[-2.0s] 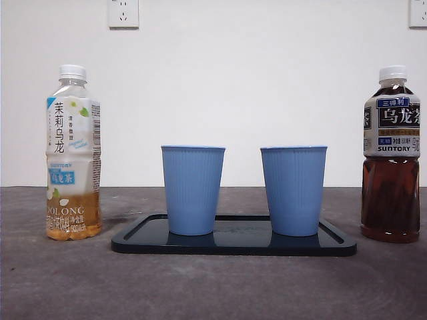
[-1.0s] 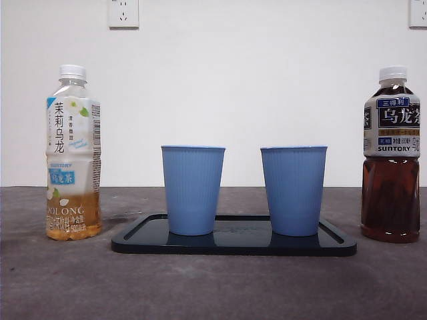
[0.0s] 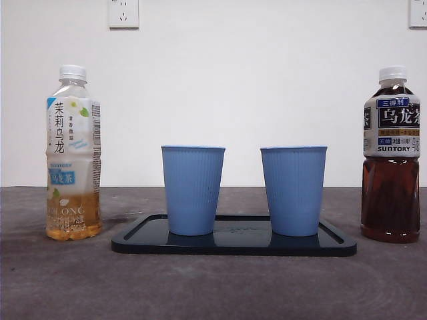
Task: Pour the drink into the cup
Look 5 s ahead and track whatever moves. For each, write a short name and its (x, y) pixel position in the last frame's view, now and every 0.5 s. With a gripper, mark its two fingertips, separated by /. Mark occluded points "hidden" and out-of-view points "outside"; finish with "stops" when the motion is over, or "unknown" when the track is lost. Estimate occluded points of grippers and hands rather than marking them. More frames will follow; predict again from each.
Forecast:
right gripper: outside outside outside outside outside (415, 22)/(426, 61) (400, 95)/(426, 121) (382, 123)/(426, 143) (363, 135)/(425, 151) (352, 145)/(411, 157) (364, 148)/(396, 155)

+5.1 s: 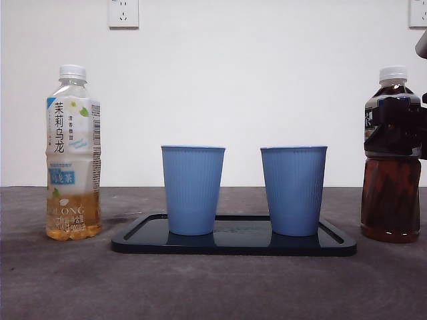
dark oolong tea bottle: (392, 155) (396, 150) (392, 122) (394, 117) (380, 114) (382, 117) (384, 107) (383, 104) (388, 82) (380, 132) (367, 155)
right gripper: (366, 148)/(394, 155) (369, 150)/(396, 154) (370, 129)/(394, 133) (380, 137)/(399, 136) (375, 138)/(390, 135) (396, 142)/(400, 137) (399, 131)/(404, 128) (390, 130)/(398, 127) (368, 89)/(392, 93) (354, 132)/(381, 134) (343, 151)/(370, 154)

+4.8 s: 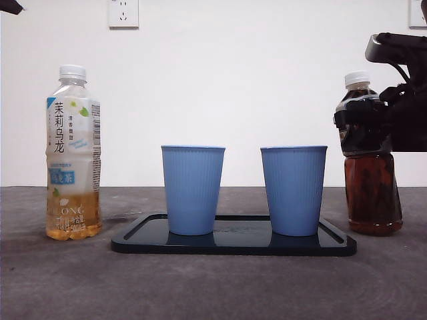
light jasmine tea bottle: (73, 154) (73, 154) (73, 154) (73, 154) (73, 154) (73, 154) (73, 154) (73, 154) (71, 147) (67, 120) (64, 115)
left gripper: (21, 11)/(0, 53) (21, 11)/(0, 53) (23, 12)/(0, 54) (59, 35)/(11, 73) (69, 130)/(10, 148) (102, 142)/(51, 151) (111, 149)/(66, 155) (106, 154)/(76, 157) (104, 148)/(76, 150) (102, 123)/(74, 124) (93, 125)/(71, 122)
right gripper: (344, 151)/(370, 154) (343, 150)/(371, 153) (358, 108)/(413, 113) (396, 25)/(426, 53) outside outside outside outside outside outside outside

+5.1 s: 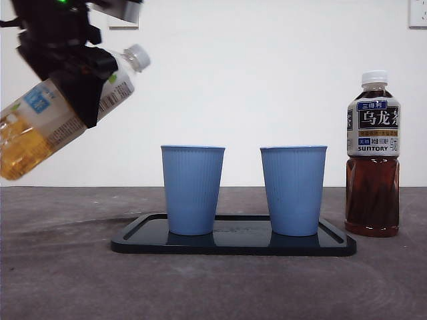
light jasmine tea bottle: (64, 115) (81, 117) (83, 122) (84, 113) (90, 112) (88, 91) (76, 59) (63, 47) (68, 89) (81, 138) (85, 154)
left gripper: (92, 126)/(71, 123) (96, 141)/(81, 136) (92, 148)/(83, 141) (93, 142)/(83, 136) (98, 141)/(87, 135) (100, 118)/(89, 114) (103, 77)/(81, 75) (95, 57)/(67, 58) (98, 96)/(68, 98) (108, 142)/(78, 143) (114, 155)/(79, 156)

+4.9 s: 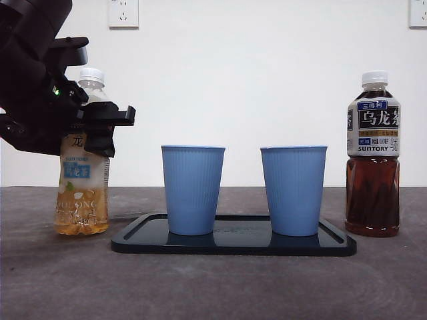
left gripper: (112, 156)/(81, 157) (120, 150)/(67, 150) (97, 106)/(37, 108) outside outside outside outside outside outside outside outside

